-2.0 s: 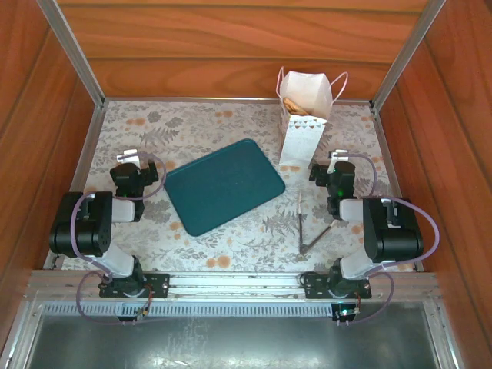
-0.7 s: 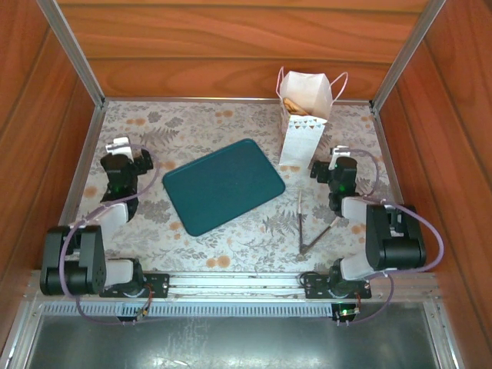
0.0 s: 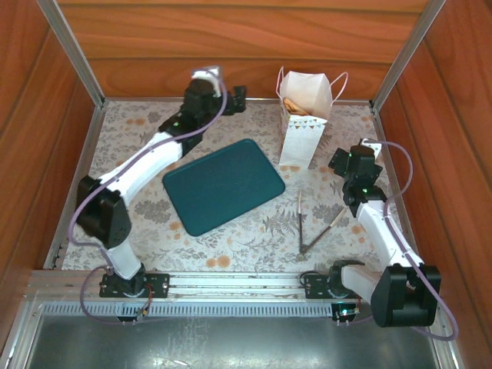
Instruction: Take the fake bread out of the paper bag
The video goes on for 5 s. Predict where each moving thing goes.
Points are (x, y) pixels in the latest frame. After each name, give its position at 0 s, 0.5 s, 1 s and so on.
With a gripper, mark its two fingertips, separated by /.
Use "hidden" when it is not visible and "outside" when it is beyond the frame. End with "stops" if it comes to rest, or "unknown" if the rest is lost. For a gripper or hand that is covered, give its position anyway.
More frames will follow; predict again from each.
white paper bag: (304, 118) (304, 118) (301, 118) (297, 117) (300, 103) (260, 100) (221, 98) (202, 109) (186, 113) (178, 120) (173, 127)
teal tray: (224, 187) (224, 187) (224, 187) (224, 187) (224, 187) (224, 187) (224, 187) (224, 187) (223, 188) (235, 178) (249, 164)
smooth oval bread: (298, 113) (298, 113) (296, 111) (297, 110) (300, 98) (259, 96) (219, 94) (205, 104) (192, 111) (184, 121) (177, 132)
striped croissant bread: (293, 108) (293, 108) (291, 107) (293, 105) (293, 93) (258, 90) (222, 87) (209, 98) (194, 104) (187, 111) (182, 119)
robot's left gripper: (217, 89)/(245, 88) (273, 93)/(295, 94) (273, 94)/(283, 93) (275, 88)/(275, 88) (278, 78)/(278, 78) (246, 70)/(246, 70) (212, 63)/(212, 63) (184, 78)/(184, 78) (173, 82)/(173, 82) (154, 83)/(154, 83) (152, 96)/(152, 96)
robot's right gripper: (342, 152)/(368, 165) (341, 158)/(368, 171) (336, 159)/(363, 171) (333, 159)/(360, 171) (324, 159)/(350, 168) (289, 158)/(312, 160) (274, 160)/(292, 161) (268, 164)/(282, 164) (267, 168)/(274, 168) (280, 169)/(282, 169) (301, 172)/(302, 172)

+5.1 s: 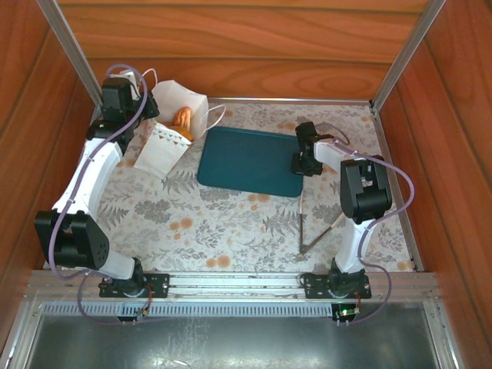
white paper bag: (171, 128) (157, 130) (155, 134) (155, 144) (157, 149) stops
kitchen tongs: (314, 227) (316, 228) (316, 228) (316, 228) (316, 228) (316, 228) (315, 226) (312, 221) (319, 214) (324, 194) (303, 180)
smooth oval bread: (176, 135) (165, 137) (165, 141) (161, 155) (163, 162) stops
striped croissant bread: (181, 121) (164, 122) (164, 125) (162, 136) (162, 142) stops
robot's left gripper: (150, 96)/(150, 96) (139, 96)/(139, 96) (142, 105)/(142, 105) (143, 120)/(143, 120) (153, 128)/(153, 128) stops
robot's right gripper: (303, 172)/(304, 173) (308, 168)/(311, 168) (311, 162)/(314, 162) (311, 159)/(322, 162) (307, 195)/(333, 208) (304, 227)/(330, 242) (296, 231)/(321, 245) (297, 230)/(310, 239) (312, 225)/(324, 232) (321, 208)/(327, 211) (302, 185)/(308, 186)

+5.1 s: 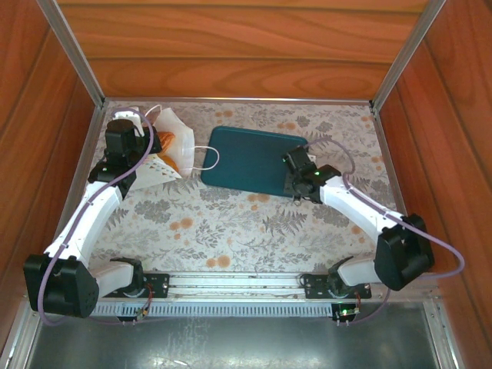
white paper bag: (158, 150) (158, 150) (158, 150) (157, 150) (157, 149) (159, 151) (168, 151) stops
kitchen tongs: (298, 178) (288, 184) (284, 178) (284, 179) (284, 180) (268, 154) (253, 148) (246, 152) (247, 152) (235, 157) (224, 162)
smooth oval bread: (163, 162) (163, 162) (163, 162) (163, 162) (163, 161) (165, 161) (171, 165) stops
striped croissant bread: (162, 142) (162, 142) (162, 142) (162, 142) (161, 141) (165, 142) (175, 144) (176, 142) (176, 141) (178, 141) (180, 141)
robot's left gripper: (152, 128)/(152, 128) (152, 128)/(152, 127) (152, 127)/(152, 127) (152, 127)/(152, 127) (151, 126)/(151, 126) (155, 126)/(155, 126) (165, 127)/(165, 127) (167, 126)/(167, 126) (168, 125)/(168, 126) (172, 127)/(172, 127) (176, 129)/(176, 129)
robot's right gripper: (295, 184)/(301, 185) (281, 194)/(291, 195) (275, 191)/(293, 193) (276, 188)/(292, 190) (281, 187)/(286, 188) (265, 164)/(270, 164) (249, 157)/(252, 159) (244, 161)/(248, 162) (245, 162)/(250, 164) (233, 172)/(237, 173) (215, 178)/(221, 179)

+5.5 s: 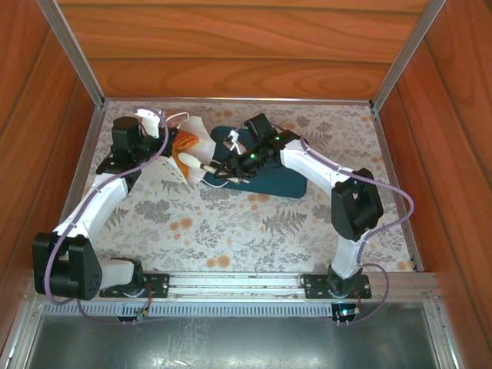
kitchen tongs: (212, 168) (208, 170) (206, 169) (204, 170) (207, 168) (210, 166) (217, 160) (228, 151) (259, 157) (290, 163) (308, 165)
smooth oval bread: (175, 164) (175, 165) (175, 165) (175, 165) (177, 164) (180, 163) (185, 156) (192, 143) (232, 146) (271, 149) (296, 151)
striped croissant bread: (182, 141) (185, 142) (186, 142) (186, 142) (186, 141) (185, 140) (182, 139) (177, 139) (175, 139) stops
robot's left gripper: (177, 130)/(177, 130) (179, 130)/(179, 130) (179, 130)/(179, 130) (179, 130)/(179, 130) (179, 130)/(179, 130) (176, 128)/(176, 128) (174, 126)/(174, 126) (170, 124)/(170, 124) (167, 125)/(167, 125) stops
robot's right gripper: (215, 178)/(221, 179) (212, 180)/(220, 181) (208, 178)/(215, 179) (207, 180)/(215, 182) (210, 183)/(215, 184) (214, 177)/(219, 177) (220, 171)/(225, 171) (231, 163)/(237, 163) (259, 157)/(265, 157) (295, 173)/(302, 175) (307, 176)/(315, 177)

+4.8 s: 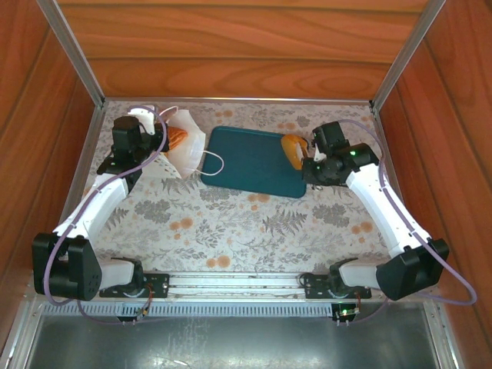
kitchen tongs: (308, 166) (307, 163) (307, 160) (296, 165) (287, 169) (286, 170) (284, 171) (280, 170) (277, 169) (274, 167) (261, 167)
smooth oval bread: (295, 151) (298, 150) (300, 148) (293, 150) (285, 153) (283, 154) (278, 154) (271, 157) (263, 161) (257, 162) (256, 162)
robot's right gripper: (305, 176)/(313, 177) (308, 173)/(316, 174) (305, 170)/(312, 170) (294, 179)/(302, 177) (286, 185)/(293, 184) (285, 186)/(294, 184) (281, 185)/(291, 183) (276, 187)/(288, 185) (273, 184)/(284, 182) (271, 179)/(276, 178) (254, 178)/(259, 177)

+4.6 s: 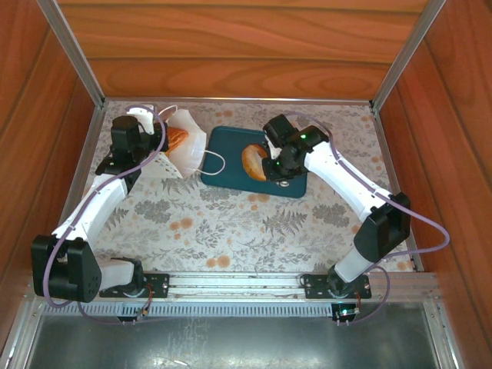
white paper bag: (167, 146) (167, 145) (167, 145) (167, 145) (167, 145) (167, 145) (167, 145) (169, 146) (172, 148) (177, 148) (181, 148)
teal tray: (255, 161) (255, 161) (255, 161) (262, 160) (270, 159) (276, 159) stops
kitchen tongs: (274, 166) (257, 168) (257, 167) (267, 165) (277, 167) (286, 170) (297, 166) (288, 161) (269, 156) (232, 152) (224, 154)
smooth oval bread: (256, 162) (255, 162) (259, 160) (269, 156) (278, 154) (286, 154) (289, 153) stops
striped croissant bread: (173, 138) (174, 138) (174, 138) (174, 138) (174, 138) (174, 138) (174, 138) (176, 140) (180, 140) (184, 139) (187, 139)
robot's left gripper: (166, 124)/(166, 124) (165, 123)/(165, 123) (165, 123)/(165, 123) (164, 123)/(164, 123) (164, 123)/(164, 123) (164, 123)/(164, 123) (164, 123)/(164, 123) (164, 123)/(165, 123) (173, 127)/(173, 127) (181, 127)/(181, 127) (185, 127)/(186, 127)
robot's right gripper: (269, 178)/(274, 178) (251, 179)/(256, 178) (257, 181)/(262, 179) (265, 179)/(270, 178) (280, 178)/(286, 178) (288, 185)/(293, 185) (298, 183)/(303, 183) (296, 182)/(302, 182) (265, 166)/(274, 167) (232, 161)/(241, 163) (224, 164)/(233, 165)

